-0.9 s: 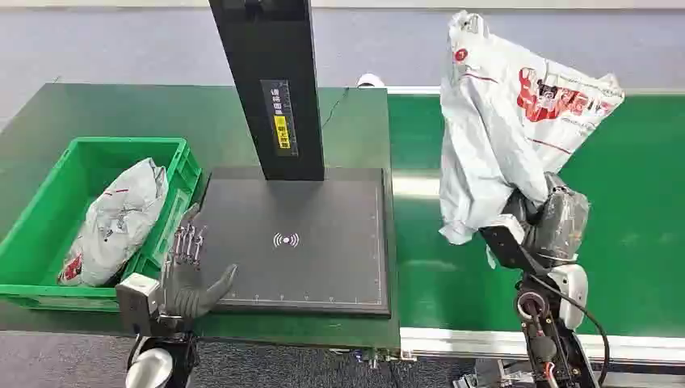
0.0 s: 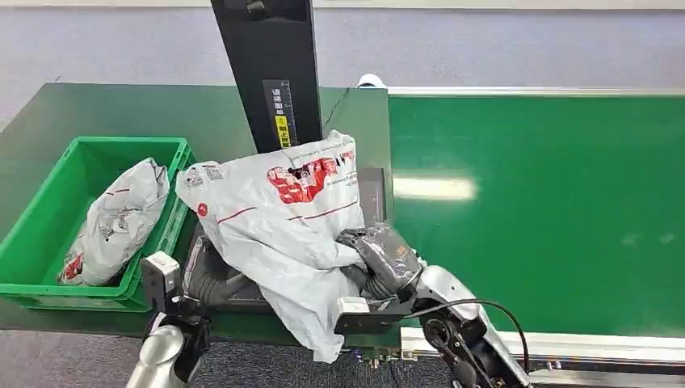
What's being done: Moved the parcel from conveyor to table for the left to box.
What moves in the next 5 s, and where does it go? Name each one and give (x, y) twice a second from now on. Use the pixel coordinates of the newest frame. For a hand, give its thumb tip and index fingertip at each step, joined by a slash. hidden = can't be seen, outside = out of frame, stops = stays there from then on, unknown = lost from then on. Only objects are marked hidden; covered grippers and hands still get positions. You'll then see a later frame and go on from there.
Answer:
white plastic parcel with red print: (289, 234) (302, 240) (316, 241) (323, 235) (309, 248) (291, 270) (293, 274) (298, 276) (303, 278) (293, 259) (279, 233)
left robot hand: (253, 274)/(213, 220) (243, 260)/(206, 202) (209, 245)/(161, 192) (139, 239)/(68, 210) (158, 249)/(97, 210) (260, 263)/(221, 179) (285, 278)/(259, 196) (297, 291)/(294, 226) (305, 289)/(311, 255) (285, 268)/(285, 240) (258, 243)/(249, 215)
right robot hand: (345, 268)/(338, 236) (349, 275)/(337, 248) (355, 274)/(340, 250) (359, 265)/(345, 243) (349, 273)/(338, 245) (338, 288)/(328, 238) (346, 267)/(329, 220) (347, 261)/(347, 201) (351, 263)/(360, 188) (359, 263)/(376, 186) (368, 264)/(395, 186)

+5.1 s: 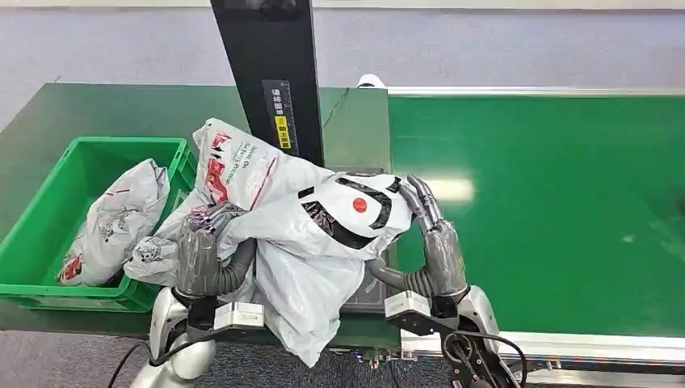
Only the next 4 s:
white plastic parcel with red print: (276, 228) (261, 225) (156, 174) (142, 183) (127, 192) (125, 195) (132, 195) (127, 196) (122, 197)
white parcel with black tape: hidden hidden (683, 217) (682, 222) (679, 228) (677, 234) (675, 241) (673, 245) (670, 248)
left robot hand: (253, 238)/(242, 210) (238, 243)/(229, 211) (140, 178)/(111, 162) (128, 183)/(96, 170) (115, 189)/(80, 179) (117, 190)/(82, 181) (128, 190)/(95, 178) (109, 205)/(56, 181) (89, 220)/(17, 184)
right robot hand: (369, 264)/(398, 185) (368, 255)/(398, 188) (370, 256)/(401, 187) (366, 261)/(394, 191) (362, 265)/(386, 195) (358, 264)/(380, 194) (354, 260)/(374, 190) (359, 258)/(383, 187) (364, 255)/(392, 184)

